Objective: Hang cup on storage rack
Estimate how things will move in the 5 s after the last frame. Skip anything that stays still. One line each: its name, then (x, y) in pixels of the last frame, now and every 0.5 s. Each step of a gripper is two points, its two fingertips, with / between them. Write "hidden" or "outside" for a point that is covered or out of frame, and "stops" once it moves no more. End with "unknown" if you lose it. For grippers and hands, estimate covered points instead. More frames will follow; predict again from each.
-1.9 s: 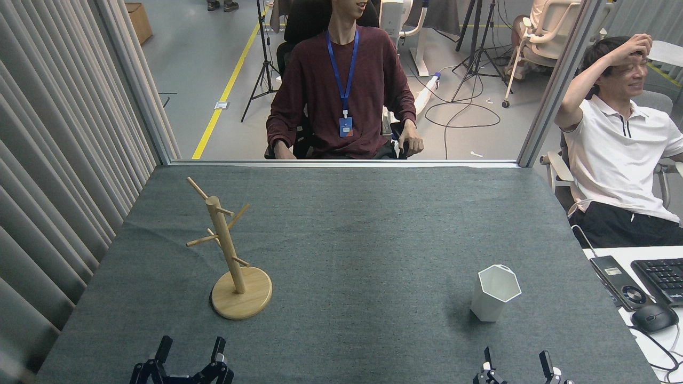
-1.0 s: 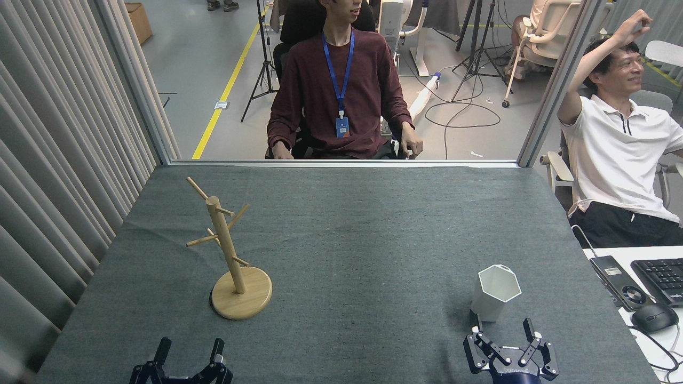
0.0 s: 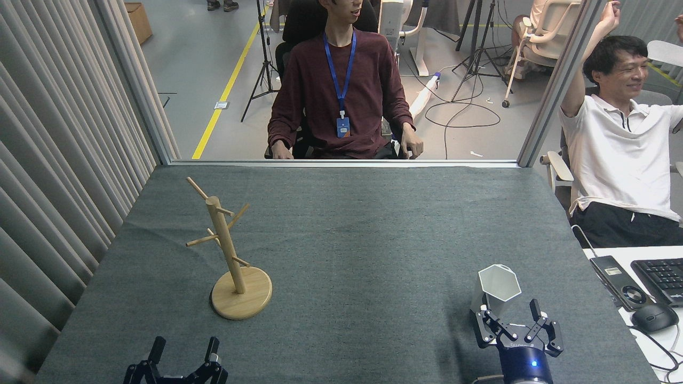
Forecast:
white hexagonal cup: (495, 292) (495, 292) (495, 292) (494, 289) (442, 270) (352, 281) (312, 299) (297, 310) (289, 318) (280, 325) (283, 326)
robot's left gripper: (165, 336)/(214, 336) (161, 336)/(211, 335) (157, 336)/(206, 335) (156, 333)/(206, 332) (234, 323)/(281, 339) (265, 321)/(312, 340) (268, 319)/(315, 339) (268, 318)/(315, 339) (268, 319)/(315, 339) (271, 318)/(319, 338) (286, 309)/(310, 319)
robot's right gripper: (529, 299)/(486, 296) (519, 293)/(476, 290) (513, 287)/(472, 284) (506, 285)/(475, 282) (463, 262)/(427, 266) (358, 274)/(320, 290) (322, 294)/(283, 314) (312, 302)/(271, 324) (307, 310)/(267, 329) (292, 318)/(251, 339) (296, 321)/(255, 340)

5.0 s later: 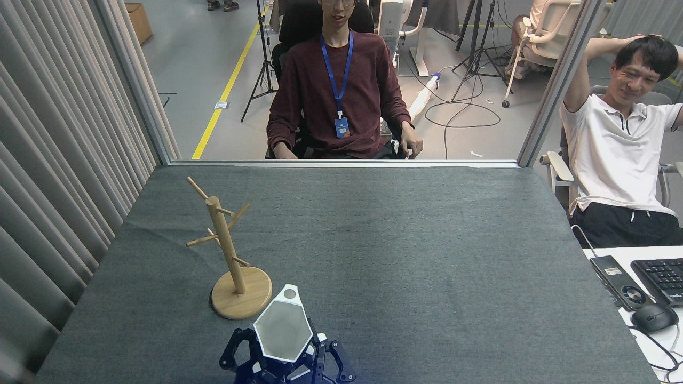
white hexagonal cup: (283, 326) (281, 327) (280, 327) (268, 325) (218, 311) (178, 289) (177, 272) (192, 268) (204, 268) (209, 266) (213, 266)
robot's left gripper: (286, 309)/(310, 319) (290, 311)/(303, 317) (286, 312)/(299, 318) (275, 312)/(290, 317) (212, 303)/(227, 304) (152, 277)/(168, 275) (162, 265)/(178, 265) (174, 256)/(189, 256) (185, 260)/(204, 262) (181, 261)/(227, 266) (173, 301)/(222, 307)
robot's right gripper: (296, 321)/(255, 341) (301, 321)/(247, 348) (315, 303)/(256, 330) (501, 319)/(452, 309) (530, 348)/(481, 340) stops

